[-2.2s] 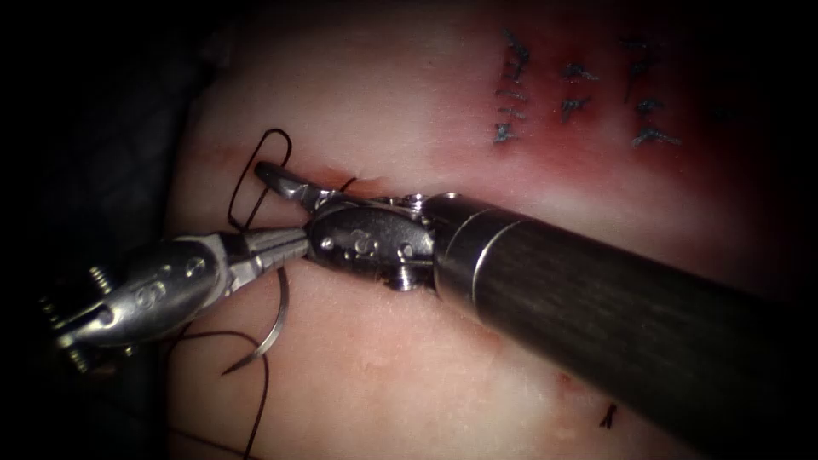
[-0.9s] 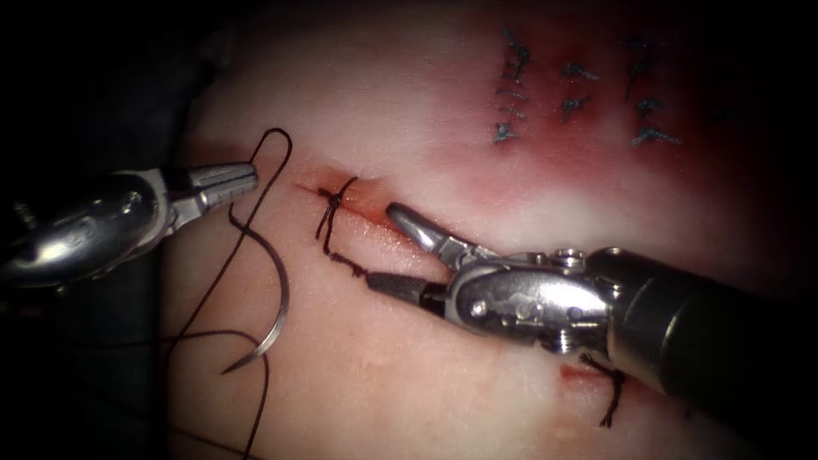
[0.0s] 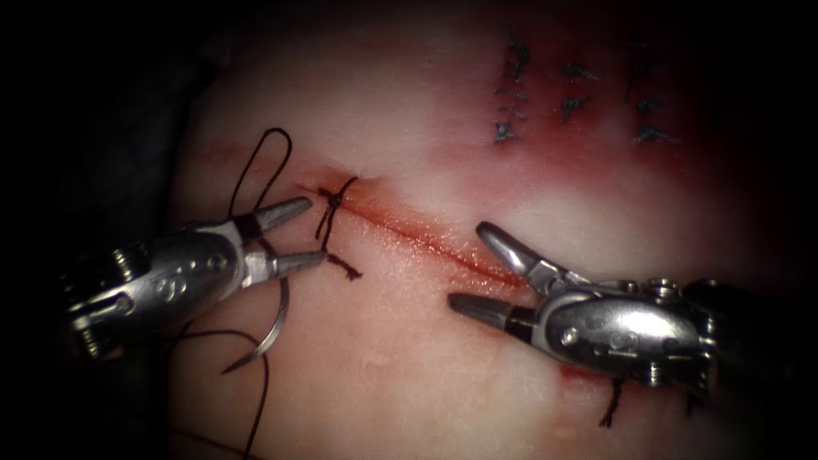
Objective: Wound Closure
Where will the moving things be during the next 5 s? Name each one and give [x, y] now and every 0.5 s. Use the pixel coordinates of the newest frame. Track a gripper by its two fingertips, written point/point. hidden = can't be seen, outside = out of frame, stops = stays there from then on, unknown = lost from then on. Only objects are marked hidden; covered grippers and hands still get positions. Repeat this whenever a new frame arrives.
black suture offcut: [346, 266] [344, 266] [337, 257] [324, 236] [317, 226] [316, 227] [316, 230] [314, 234] [314, 238] [292, 230] [298, 200]
tiny black suture fragment: [331, 253] [328, 253] [325, 248] [318, 235] [315, 228] [314, 229] [313, 233] [312, 236] [312, 240] [289, 235] [295, 204]
left gripper: [309, 202]/[326, 257] [327, 222]/[340, 280] [334, 222]/[343, 271] [321, 220]/[326, 243] [314, 215]/[318, 228] [314, 216]/[318, 230] [316, 222]/[320, 236] [314, 227]/[317, 240] [314, 231]/[317, 245] [290, 227]/[293, 241] [296, 199]/[298, 212]
right gripper: [479, 227]/[450, 300] [451, 232]/[422, 304] [426, 229]/[398, 300] [394, 214]/[368, 285] [339, 188]/[317, 259] [294, 170]/[279, 242] [266, 162]/[258, 235] [256, 156]/[247, 220] [258, 176]/[254, 238] [345, 202]/[334, 266] [402, 221]/[386, 288]

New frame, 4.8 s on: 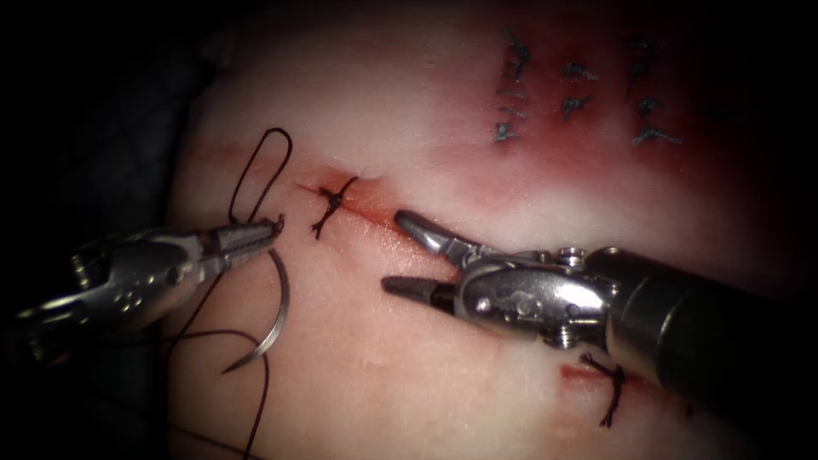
black suture offcut: [279, 226] [328, 162] [377, 97] [389, 60] [344, 63] [299, 66] [290, 82] [281, 98] [283, 93] [284, 88] [285, 84]
tiny black suture fragment: [276, 231] [324, 164] [372, 97] [381, 58] [332, 61] [282, 65] [267, 90] [252, 115] [237, 120] [223, 125] [212, 132]
left gripper: [276, 225]/[279, 239] [326, 159]/[328, 172] [375, 93]/[377, 105] [388, 56]/[389, 66] [345, 60]/[346, 70] [302, 65]/[303, 73] [279, 72]/[280, 100] [257, 78]/[257, 128] [243, 98]/[245, 132] [230, 117]/[233, 137] [213, 138]/[219, 149]
right gripper: [397, 217]/[382, 284] [408, 228]/[392, 294] [418, 238]/[401, 304] [426, 246]/[408, 312] [429, 250]/[410, 316] [432, 254]/[413, 321] [430, 256]/[411, 321] [428, 257]/[409, 322] [423, 259]/[404, 325] [418, 261]/[399, 327] [415, 264]/[396, 331]

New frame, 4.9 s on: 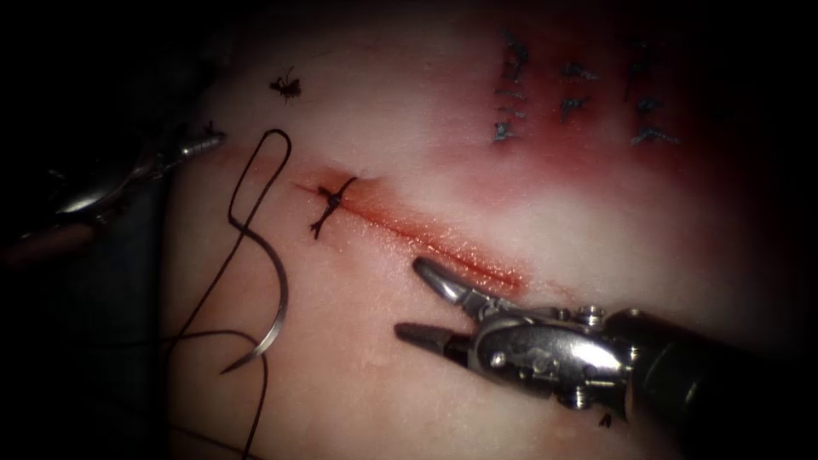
curved needle with black thread: [271, 304] [271, 304] [271, 304] [271, 304] [271, 304] [271, 303] [271, 301] [271, 299] [283, 275] [320, 269] [356, 270]
tiny black suture fragment: [211, 129] [214, 146] [218, 163] stops
left gripper: [219, 133]/[224, 141] [190, 160]/[199, 183] [160, 186]/[174, 225] [148, 183]/[163, 231] [196, 277]/[219, 337] [225, 306]/[249, 359] [248, 313]/[270, 354] [270, 319]/[292, 349] [274, 315]/[285, 335] [303, 305]/[313, 323] [334, 298]/[346, 316]
right gripper: [414, 263]/[395, 330] [418, 267]/[398, 335] [422, 271]/[402, 340] [426, 276]/[405, 344] [461, 282]/[423, 353] [468, 287]/[424, 359] [468, 292]/[420, 365] [467, 298]/[416, 371] [468, 295]/[414, 370] [440, 256]/[382, 321] [409, 222]/[347, 279]

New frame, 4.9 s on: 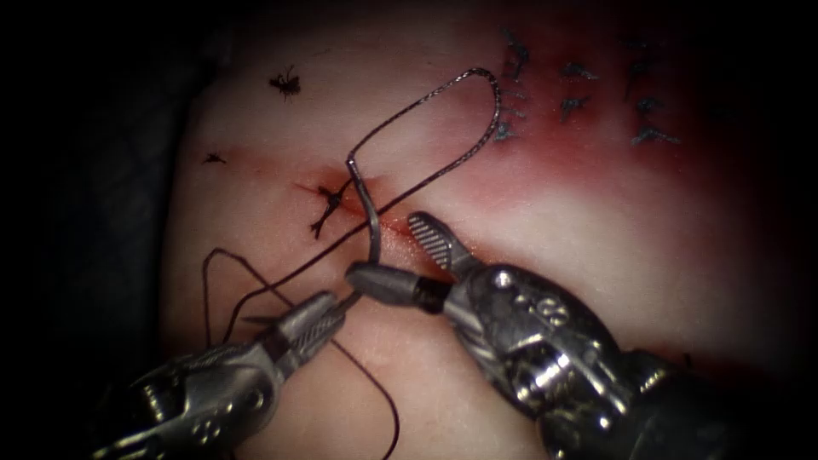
curved needle with black thread: [354, 268] [366, 276] [363, 280] [382, 288] [378, 303] [372, 313] [365, 318] [362, 308] [369, 287] [380, 262] [390, 238]
left gripper: [332, 296]/[344, 314] [343, 304]/[354, 325] [339, 296]/[351, 316] [340, 324]/[362, 394] [342, 282]/[358, 357] [357, 304]/[363, 369] [371, 309]/[367, 369] [370, 307]/[365, 340] [377, 296]/[373, 312] [390, 272]/[388, 289] [403, 248]/[403, 266]
right gripper: [413, 217]/[349, 273] [394, 239]/[337, 300] [371, 253]/[351, 273] [408, 242]/[388, 267] [401, 254]/[390, 284] [394, 263]/[388, 293] [385, 273]/[386, 303] [383, 236]/[381, 310] [393, 199]/[383, 303] [407, 181]/[385, 284] [420, 163]/[388, 265]

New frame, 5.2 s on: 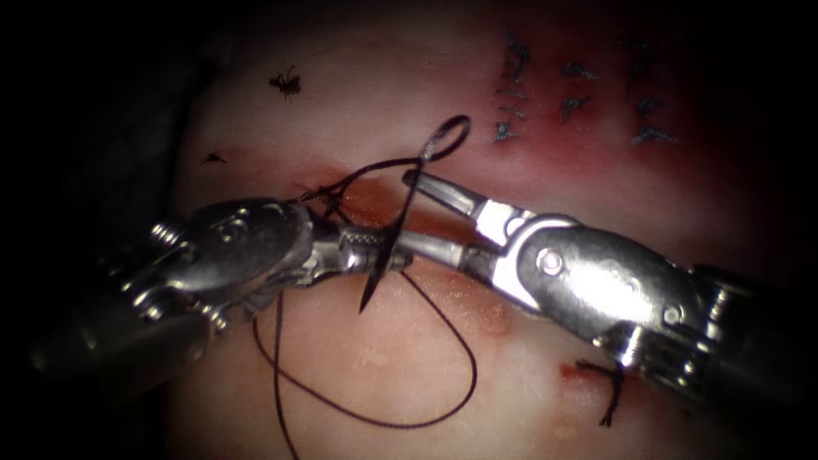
curved needle with black thread: [394, 235] [395, 237] [397, 239] [398, 245] [418, 213] [450, 156] [457, 130] [445, 130] [431, 134] stops
left gripper: [406, 243]/[412, 261] [407, 246]/[412, 264] [407, 250]/[413, 267] [406, 254]/[411, 271] [371, 267]/[382, 297] [315, 286]/[336, 340] [337, 297]/[350, 331] [369, 297]/[373, 311] [374, 298]/[377, 311] [382, 287]/[385, 301] [386, 269]/[388, 282]
right gripper: [405, 175]/[395, 239] [391, 174]/[376, 232] [378, 177]/[360, 227] [370, 190]/[356, 232] [389, 162]/[377, 197] [427, 107]/[414, 137] [438, 85]/[428, 112] [431, 83]/[422, 110] [420, 87]/[415, 113] [417, 88]/[411, 114] [416, 89]/[408, 115]

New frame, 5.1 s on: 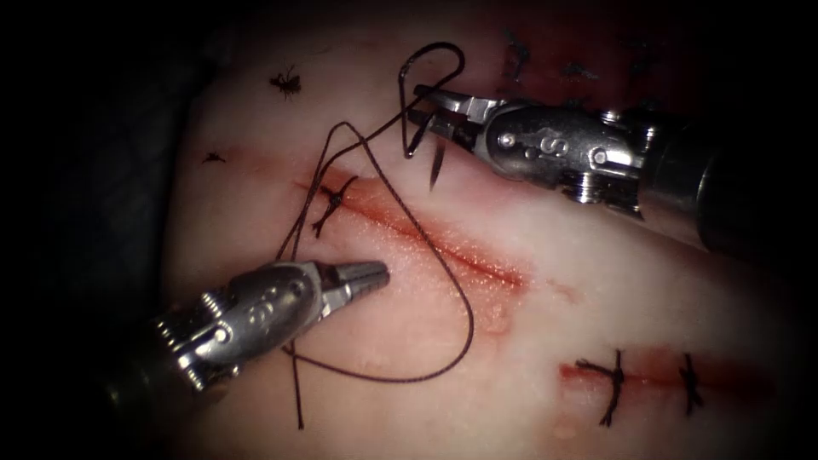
curved needle with black thread: [426, 138] [416, 156] [412, 163] [402, 182] [403, 206] [412, 217] [414, 234] [400, 243] [395, 246] [402, 240] [405, 222]
left gripper: [386, 266]/[389, 279] [386, 258]/[388, 271] [384, 260]/[388, 274] [385, 257]/[387, 270] [376, 259]/[379, 273] [360, 267]/[364, 280] [359, 267]/[362, 280] [356, 268]/[359, 281] [366, 261]/[370, 275] [389, 267]/[392, 280] [385, 282]/[388, 295]
right gripper: [415, 89]/[408, 115] [406, 107]/[399, 131] [400, 115]/[394, 139] [391, 137]/[383, 160] [392, 160]/[386, 183] [403, 172]/[395, 193] [406, 187]/[398, 209] [392, 198]/[385, 220] [387, 203]/[380, 224] [394, 196]/[386, 218] [393, 180]/[385, 203]

